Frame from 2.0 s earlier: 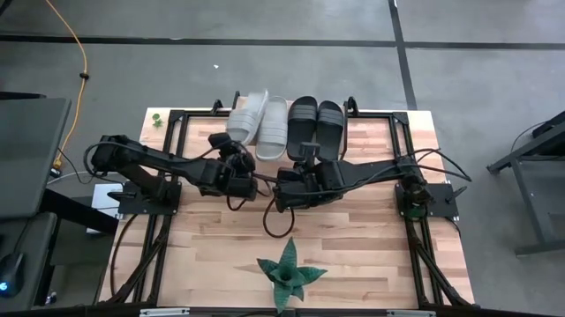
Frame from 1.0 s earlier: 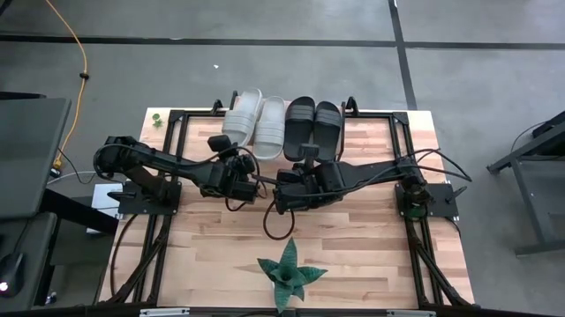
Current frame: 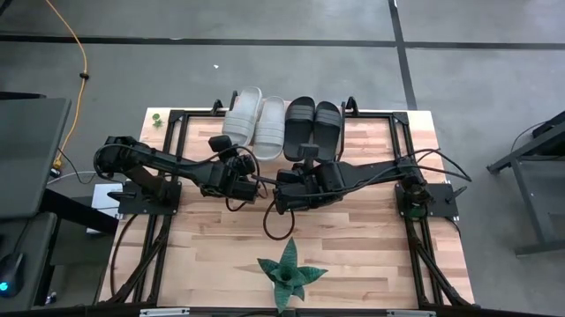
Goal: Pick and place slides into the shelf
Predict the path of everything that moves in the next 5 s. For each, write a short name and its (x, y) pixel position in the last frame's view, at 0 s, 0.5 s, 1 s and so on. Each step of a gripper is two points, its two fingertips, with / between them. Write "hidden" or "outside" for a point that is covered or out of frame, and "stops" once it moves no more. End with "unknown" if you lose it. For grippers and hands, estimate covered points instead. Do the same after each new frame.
robot's left gripper: (235, 144)/(236, 146) (233, 138)/(238, 149) (235, 132)/(242, 145) (234, 129)/(241, 143) (234, 123)/(242, 137) (229, 119)/(231, 122) (229, 124)/(229, 125) (230, 137)/(230, 138) (246, 144)/(246, 144) (240, 136)/(240, 137) (215, 117)/(219, 124)

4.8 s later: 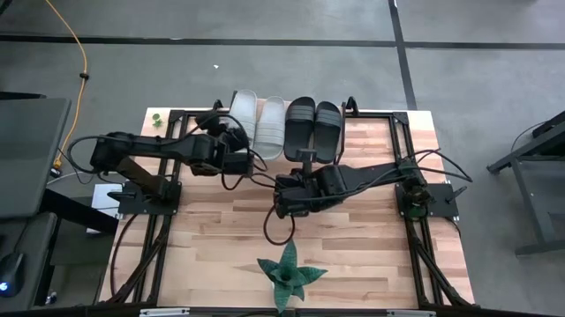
robot's left gripper: (227, 124)/(230, 127) (202, 108)/(212, 120) (187, 107)/(196, 114) (186, 123)/(187, 124) (188, 137)/(188, 137) (182, 140)/(182, 140) (175, 141)/(175, 141) (174, 141)/(174, 141) (188, 181)/(188, 181) (222, 173)/(222, 173) (228, 133)/(228, 133)
robot's right gripper: (291, 176)/(291, 175) (291, 175)/(291, 175) (273, 181)/(273, 181) (271, 181)/(271, 181) (292, 174)/(292, 174) (325, 163)/(325, 163) (347, 148)/(347, 148) (357, 129)/(357, 129) stops

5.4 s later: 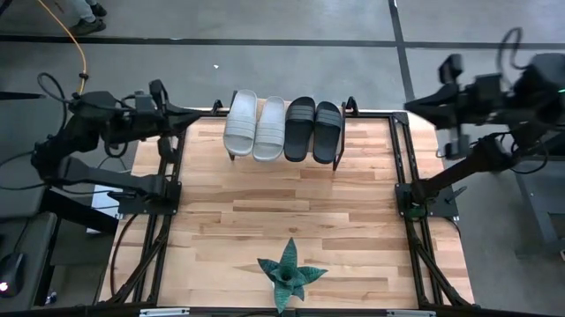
robot's left gripper: (205, 113)/(205, 113) (186, 115)/(186, 115) (170, 116)/(170, 116) (171, 117)/(171, 117) (176, 130)/(176, 130) (170, 141)/(170, 141) (181, 147)/(181, 147) (193, 152)/(193, 152) (205, 157)/(205, 157) (214, 162)/(214, 163) (219, 168)/(219, 168)
robot's right gripper: (399, 108)/(399, 108) (447, 99)/(447, 99) (486, 89)/(486, 89) (494, 118)/(494, 118) (444, 142)/(444, 142) (420, 155)/(420, 155) (403, 161)/(403, 161) (389, 167)/(389, 167) (385, 167)/(385, 167) (382, 168)/(382, 168) (378, 170)/(378, 170)

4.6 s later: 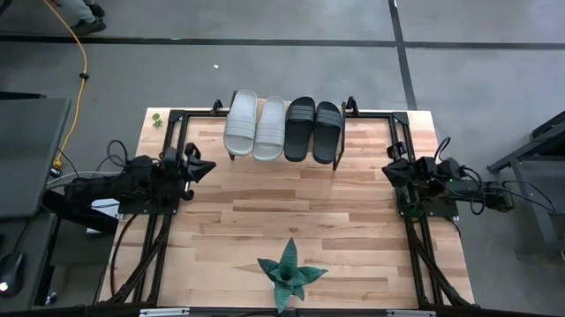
robot's left gripper: (216, 164)/(216, 164) (220, 169)/(220, 169) (223, 174)/(223, 174) (225, 176)/(225, 176) (226, 176)/(226, 176) (225, 173)/(225, 173) stops
robot's right gripper: (381, 169)/(381, 169) (376, 170)/(376, 170) (359, 174)/(359, 174) (353, 177)/(353, 177) stops

